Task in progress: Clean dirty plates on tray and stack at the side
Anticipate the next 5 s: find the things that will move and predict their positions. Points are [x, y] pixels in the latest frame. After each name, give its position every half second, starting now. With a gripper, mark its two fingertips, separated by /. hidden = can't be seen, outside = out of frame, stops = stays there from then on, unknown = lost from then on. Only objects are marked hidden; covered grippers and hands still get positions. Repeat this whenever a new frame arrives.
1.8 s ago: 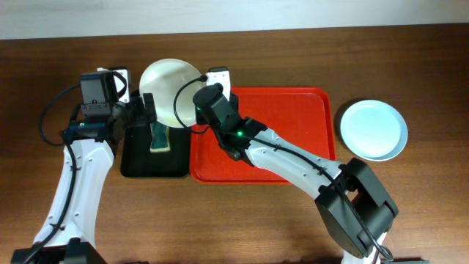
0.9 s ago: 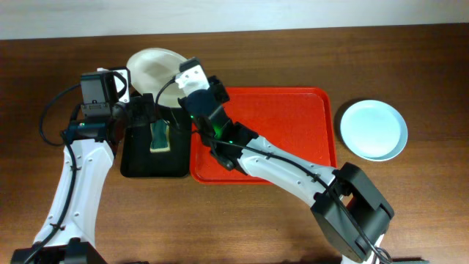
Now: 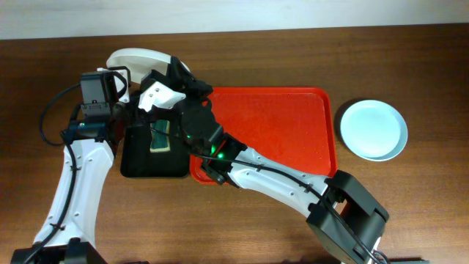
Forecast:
white plate: [149, 69] [149, 69] [151, 73] [156, 81] [182, 94] [230, 95] [326, 99] [355, 119] [373, 131] [373, 130] [372, 128]
robot's right gripper: [174, 59]/[174, 59] [174, 59]/[174, 59] [175, 63]/[175, 63] [193, 72]/[193, 72] [205, 88]/[205, 88] [263, 97]/[263, 97] [353, 116]/[353, 116] [398, 147]/[398, 147] [404, 150]/[405, 150] [404, 149]/[405, 149] [404, 143]/[409, 148]

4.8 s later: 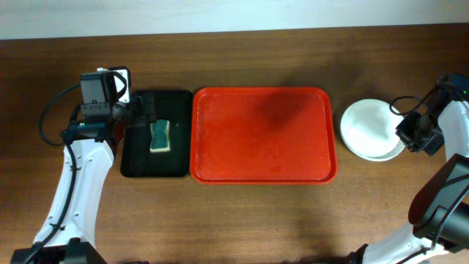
robot's right gripper: [406, 145]/[407, 146] [377, 148]/[396, 164] [362, 140]/[383, 154] [275, 136]/[305, 138] [246, 156]/[278, 145] [248, 155]/[280, 144] [248, 155]/[280, 144] [252, 136]/[287, 125] [354, 119]/[406, 122] [379, 164]/[426, 169] [378, 159]/[427, 149]

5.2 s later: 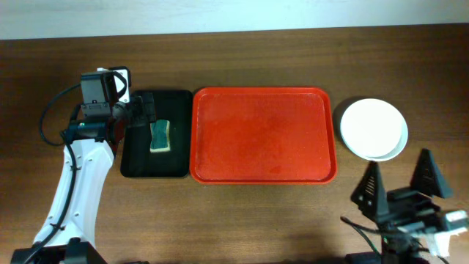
robot's left gripper: [113, 107]/[150, 103] [113, 107]/[150, 103] [113, 107]/[150, 103] [113, 107]/[150, 103] [113, 107]/[150, 103] [113, 107]/[150, 103] [113, 107]/[150, 103] [108, 102]/[147, 98] [83, 92]/[130, 88] [64, 97]/[118, 93] [65, 129]/[119, 124]
robot's right gripper: [374, 158]/[422, 148] [336, 151]/[374, 145] [329, 158]/[364, 159] [326, 160]/[366, 156] stops

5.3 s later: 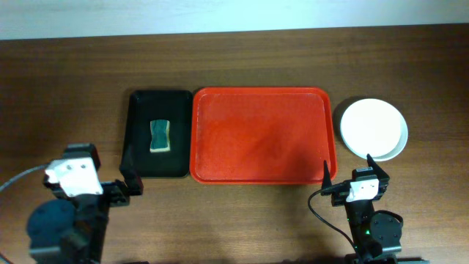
robot's left gripper: [79, 151]/[129, 146] [84, 157]/[134, 153] [75, 161]/[131, 160] [97, 157]/[144, 157] [115, 168]/[155, 166] [122, 166]/[162, 168] [117, 168]/[157, 166] stops

